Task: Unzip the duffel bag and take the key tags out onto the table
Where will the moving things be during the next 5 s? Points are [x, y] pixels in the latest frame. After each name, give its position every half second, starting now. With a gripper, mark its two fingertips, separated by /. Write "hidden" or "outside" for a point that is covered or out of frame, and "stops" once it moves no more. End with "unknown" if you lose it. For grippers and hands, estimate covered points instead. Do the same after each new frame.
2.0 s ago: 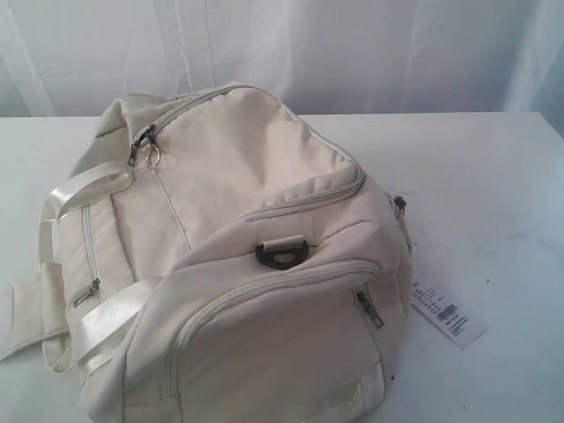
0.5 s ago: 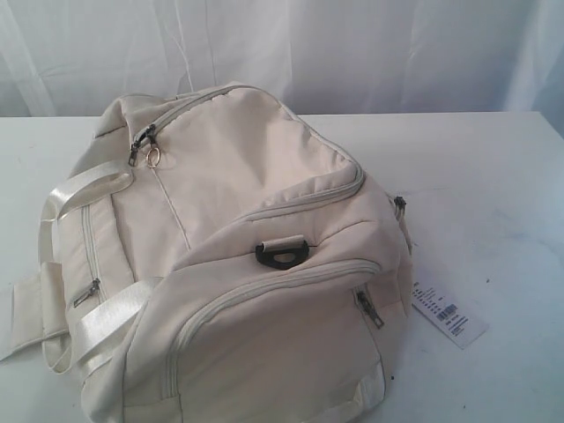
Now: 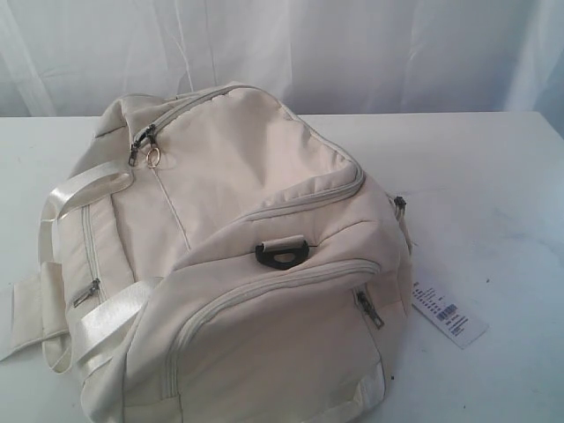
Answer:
robot's right gripper: outside outside outside outside outside outside [461, 198]/[461, 198] [546, 124]/[546, 124] [429, 193]/[429, 193] [223, 247]/[223, 247] [202, 350]/[235, 269]

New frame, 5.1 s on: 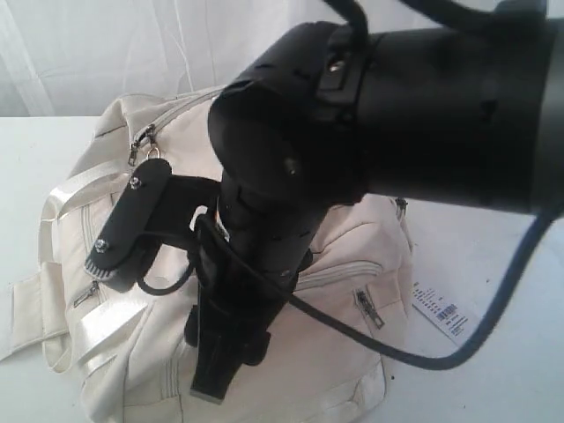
cream duffel bag: [231, 260] [242, 254] [271, 240] [282, 242] [282, 242] [282, 243] [282, 243] [282, 244] [278, 257] [271, 264] [267, 269]
robot's right gripper: [217, 353]/[243, 280] [313, 302]/[314, 294] [438, 270]/[438, 263] [453, 266]/[478, 214] [213, 182]/[263, 147] [119, 202]/[176, 207] [101, 222]/[144, 231] [131, 245]/[132, 246] [94, 301]/[95, 301] [91, 343]/[93, 342] [120, 371]/[122, 370]

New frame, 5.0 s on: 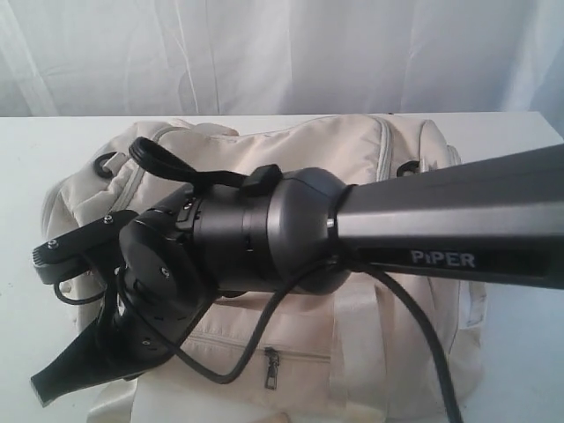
robot's left gripper: outside outside outside [8, 231]/[12, 233] outside/[44, 237] outside outside outside outside outside outside/[24, 200]
robot's right gripper: [120, 371]/[122, 370] [123, 397]/[126, 394] [69, 327]/[131, 273] [172, 249]/[213, 191] [154, 189]/[197, 139] [132, 229]/[177, 180] [113, 271]/[157, 213] [117, 253]/[152, 215] [139, 213]/[140, 212] [143, 158]/[144, 157] [141, 117]/[142, 116]

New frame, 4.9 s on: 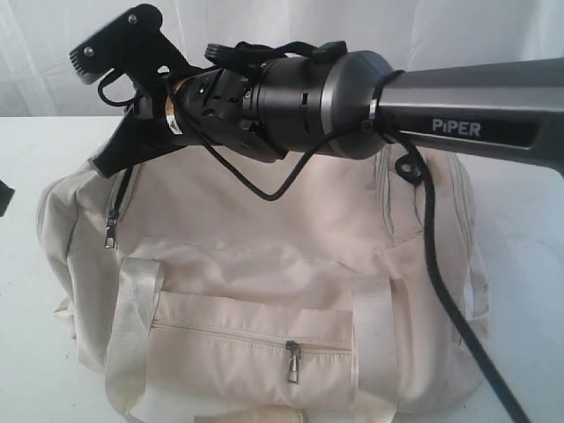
robot's left gripper: outside/[5, 195] [33, 181]/[79, 197] [45, 151]/[109, 172] [66, 163]/[120, 181] [83, 191]/[88, 193] [79, 201]/[84, 202] [81, 202]/[85, 204] [70, 220]/[75, 222] stops
robot's right gripper: [138, 119]/[139, 118] [146, 79]/[148, 78] [164, 81]/[165, 81] [169, 123]/[171, 123] [144, 113]/[145, 113] [152, 98]/[154, 97] [182, 80]/[183, 80] [231, 86]/[232, 86] [284, 81]/[285, 81] [325, 89]/[326, 89] [378, 86]/[379, 86]

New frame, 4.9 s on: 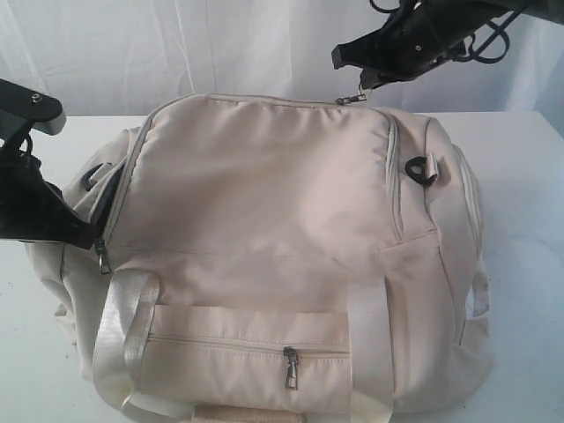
robot's left gripper: [69, 223]/[74, 224] [69, 223]/[73, 225] [69, 223]/[74, 224] [59, 123]/[119, 140] [232, 58]/[265, 101] [286, 87]/[310, 130] [299, 116]/[300, 119] [285, 113]/[291, 123] [321, 86]/[339, 121] [327, 105]/[331, 113] [320, 112]/[323, 119]
robot's right gripper: [368, 85]/[369, 85] [404, 95]/[405, 95] [418, 98]/[419, 98] [398, 93]/[399, 93] [387, 91]/[388, 91] [387, 88]/[388, 88] [390, 94]/[391, 94] [403, 108]/[404, 108] [402, 106]/[403, 106] [401, 107]/[403, 107] [407, 116]/[408, 116]

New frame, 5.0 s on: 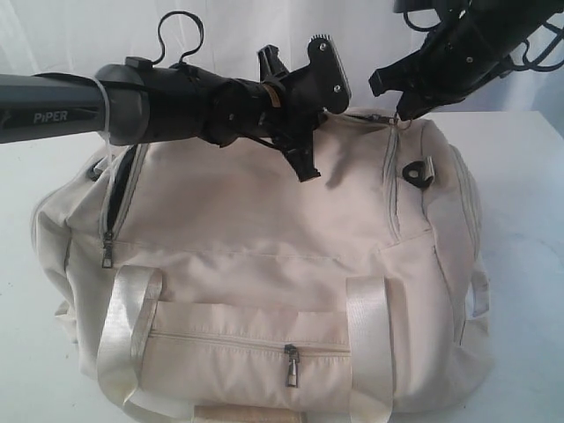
cream duffel bag: [263, 258] [264, 256] [263, 255] [262, 252] [251, 250] [242, 249] [242, 257] stops
robot's left gripper: [320, 112]/[323, 119] [320, 105]/[323, 112] [319, 102]/[322, 109] [303, 85]/[307, 91] [292, 87]/[296, 94] [252, 85]/[256, 91] [264, 130]/[267, 137] [266, 148]/[269, 154] [266, 147]/[269, 153] [268, 144]/[271, 150] [270, 138]/[274, 144]
robot's right gripper: [407, 116]/[408, 116] [425, 94]/[427, 94] [444, 89]/[446, 89] [437, 87]/[440, 87] [451, 92]/[452, 92] [457, 95]/[457, 95] [357, 78]/[388, 101] [326, 84]/[348, 105] [336, 104]/[350, 105] [339, 75]/[354, 75] [349, 108]/[363, 106]

